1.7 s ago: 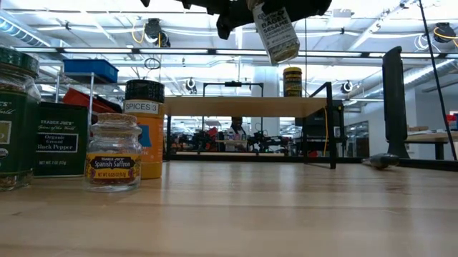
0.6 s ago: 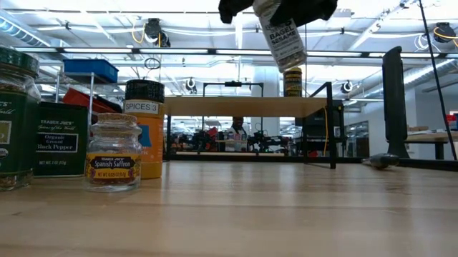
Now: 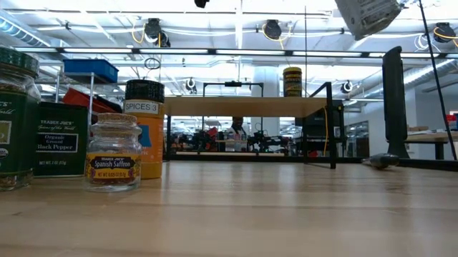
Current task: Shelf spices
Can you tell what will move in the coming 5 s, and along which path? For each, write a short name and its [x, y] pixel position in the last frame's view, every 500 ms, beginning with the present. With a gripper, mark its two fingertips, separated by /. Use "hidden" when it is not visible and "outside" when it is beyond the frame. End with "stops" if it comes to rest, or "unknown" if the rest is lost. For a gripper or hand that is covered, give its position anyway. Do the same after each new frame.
white-capped bagel seasoning jar: [362, 1] [338, 45] [313, 89] [299, 124] [301, 134] stops
robot's right gripper: outside [337, 44]/[335, 54] [308, 78]/[308, 87] [293, 115]/[294, 120] [293, 125]/[295, 128] [295, 128]/[297, 131] [297, 130]/[299, 133] [301, 65]/[305, 77] outside/[299, 7] [293, 43]/[295, 51] [288, 64]/[290, 70]

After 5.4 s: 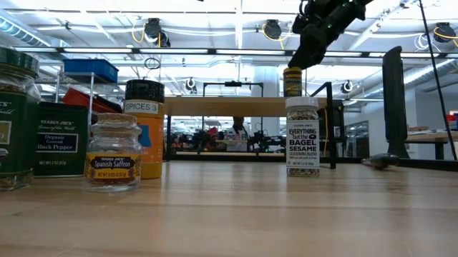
yellow-lidded onion seasoning can: [293, 88] [293, 88] [293, 88] [294, 83] [304, 61] [335, 32] [362, 43] [357, 101] [355, 119] [352, 128] [350, 136]
robot's right gripper: [289, 67]/[291, 73] [286, 73]/[288, 80] [288, 75]/[290, 80] [289, 74]/[290, 78] [299, 45]/[300, 54] [326, 4]/[321, 23] [355, 11]/[345, 36] [346, 78]/[342, 90] [344, 110]/[340, 117] [347, 118]/[342, 124] [341, 100]/[335, 108]

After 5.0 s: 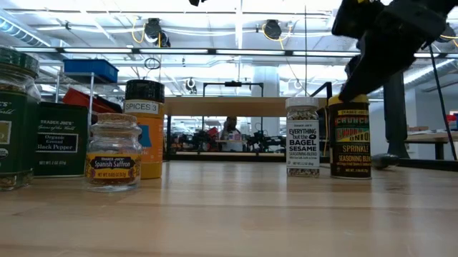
green-capped oregano jar: [7, 119] [7, 119] [7, 119] [7, 119] [7, 119] [7, 119] [7, 119] [7, 119] [9, 119] [20, 111] [37, 97]
robot's left gripper: outside outside outside outside outside [21, 45]/outside [33, 58]/outside [31, 86]/outside [46, 92]/[8, 81] [30, 94]/[0, 86] [57, 74]/[29, 61]
robot's right gripper: [341, 100]/[335, 108] [327, 43]/[322, 57] [350, 9]/[331, 30] outside/[343, 15] outside/[343, 3] outside/[340, 0] outside/[324, 11] outside/[325, 11] outside/[324, 9] stops

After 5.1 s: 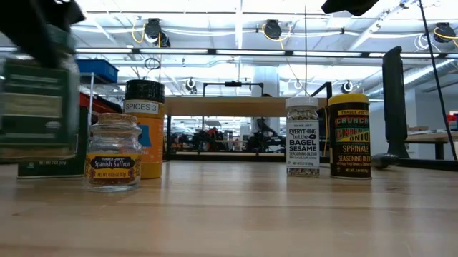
green-capped oregano jar: [40, 94] [93, 105] [119, 111] [115, 120] [117, 121] [117, 131] stops
orange turmeric jar with black cap: [143, 129] [144, 129] [159, 131] stops
robot's left gripper: [75, 73]/[52, 62] [117, 84]/[104, 80] [138, 90]/[129, 89] [136, 98]/[126, 98] [137, 98]/[127, 98] [135, 108]/[126, 111] [135, 108]/[123, 113] [144, 74]/[134, 70] [123, 37]/[107, 15] [87, 6]/outside [80, 104]/[47, 96]
robot's right gripper: outside/[324, 9] outside/[324, 9] outside/[324, 9] outside/[325, 10] outside/[325, 10] outside/[325, 10] outside/[326, 10] outside/[300, 9] [227, 14]/[225, 45] [146, 74]/[165, 88] [131, 128]/[153, 129]

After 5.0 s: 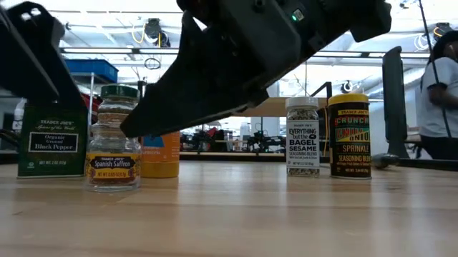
corked glass saffron jar: [114, 153] [114, 153] [115, 153] [120, 152] [113, 121] hidden hidden hidden [79, 1] hidden hidden
robot's left gripper: [80, 104]/[47, 96] [99, 127]/[85, 141] [119, 136]/[116, 154] [131, 136]/[130, 147] [122, 108]/[118, 108] [27, 12]/outside outside outside outside outside outside
robot's right gripper: [131, 128]/[153, 129] [130, 129]/[152, 130] [136, 136]/[156, 135] [139, 140]/[158, 137] [184, 91]/[190, 99] [244, 2]/[227, 33] [256, 3]/[235, 35] [255, 3]/[235, 35] outside outside outside

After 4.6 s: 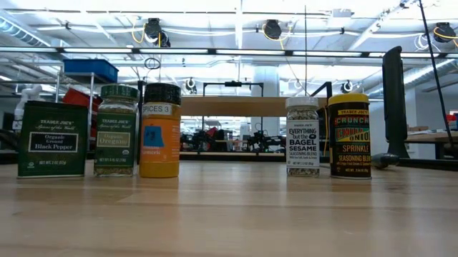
robot's right gripper: outside outside outside/[278, 6] outside/[257, 5] outside/[252, 12] outside/[244, 10] outside/[244, 10] outside/[245, 11] outside/[244, 8] outside/[244, 7] outside/[243, 4]

